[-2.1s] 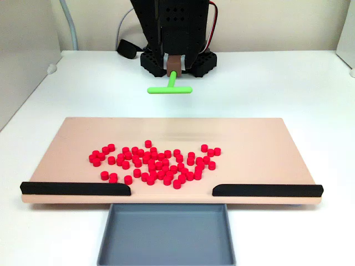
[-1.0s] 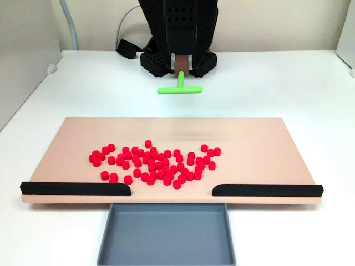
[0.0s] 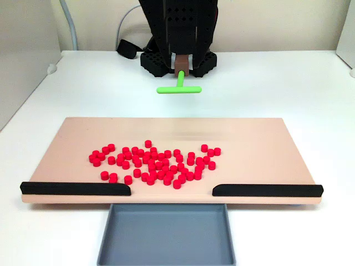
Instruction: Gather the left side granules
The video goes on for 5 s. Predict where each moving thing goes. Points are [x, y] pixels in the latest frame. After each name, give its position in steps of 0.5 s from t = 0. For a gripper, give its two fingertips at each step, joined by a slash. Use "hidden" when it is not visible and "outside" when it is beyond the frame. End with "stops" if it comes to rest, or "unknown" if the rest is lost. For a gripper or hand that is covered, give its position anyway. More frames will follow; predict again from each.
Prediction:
green T-shaped pusher with brown handle: [180, 77] [178, 77] [179, 73] [200, 66] [212, 73] [226, 84] [243, 101] [258, 116] [266, 126] [262, 134] [258, 140]
gripper: [190, 67]/[183, 66] [190, 67]/[183, 66] [199, 64]/[191, 63] [227, 59]/[221, 57] [234, 71]/[230, 68] [254, 77]/[251, 74] [275, 96]/[272, 92] [288, 117]/[286, 113] [292, 128]/[289, 123] [290, 138]/[288, 134] [281, 143]/[279, 139]

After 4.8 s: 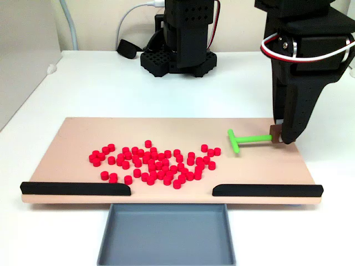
green T-shaped pusher with brown handle: [259, 139] [257, 143] [255, 147] [255, 148] [253, 149] [249, 150] [243, 151] [237, 152] [231, 154] [225, 155] [222, 155]
gripper: [284, 141]/[283, 137] [281, 148]/[280, 143] [278, 153]/[277, 148] [278, 156]/[277, 151] [270, 157]/[269, 152] [266, 159]/[265, 153] [260, 160]/[259, 154] [254, 161]/[253, 156] [248, 162]/[247, 157] [242, 163]/[241, 157] [238, 163]/[237, 158]

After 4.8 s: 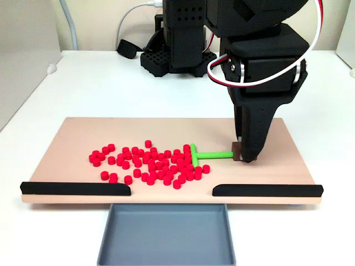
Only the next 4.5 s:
green T-shaped pusher with brown handle: [223, 155] [221, 156] [231, 134] [242, 111] [241, 86] [196, 55] [183, 57] [179, 62] [174, 70] [174, 70]
gripper: [239, 163]/[238, 158] [237, 163]/[236, 158] [237, 163]/[236, 158] [261, 146]/[259, 141] [276, 82]/[271, 79] [209, 50]/[202, 49] [191, 48]/[183, 48] [190, 55]/[182, 55] [184, 61]/[177, 61] [184, 61]/[176, 61]

